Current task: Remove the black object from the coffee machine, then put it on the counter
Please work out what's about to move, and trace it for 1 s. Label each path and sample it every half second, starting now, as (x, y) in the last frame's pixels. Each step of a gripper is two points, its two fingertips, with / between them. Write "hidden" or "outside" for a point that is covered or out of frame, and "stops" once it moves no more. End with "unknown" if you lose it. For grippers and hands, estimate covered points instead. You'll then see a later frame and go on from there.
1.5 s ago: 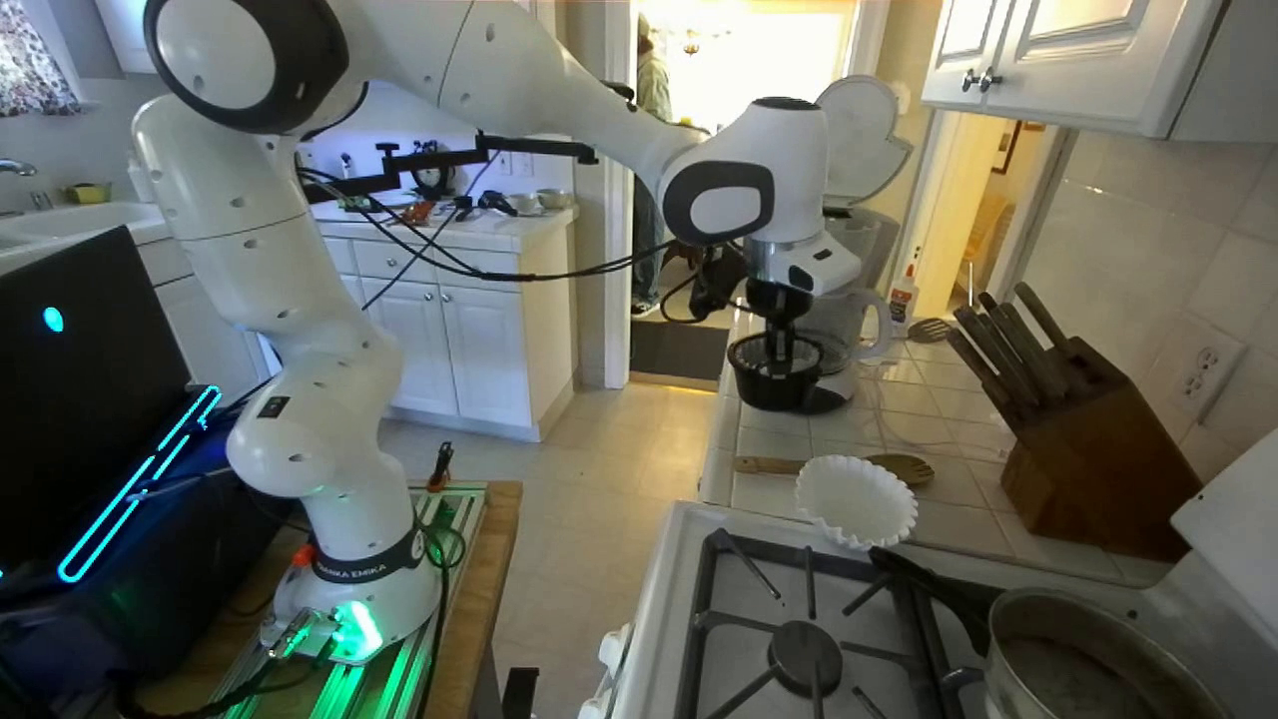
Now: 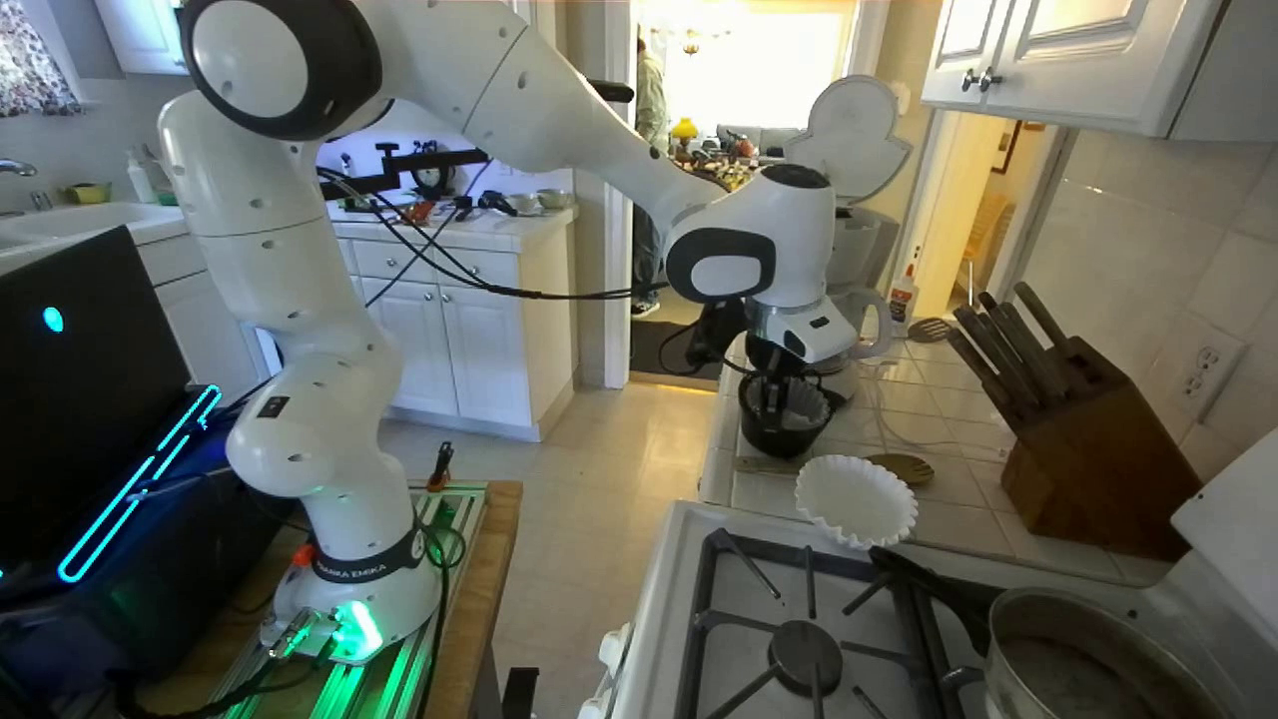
gripper: (771, 439)/(773, 424) (772, 440)/(778, 403) (795, 406)/(797, 364)

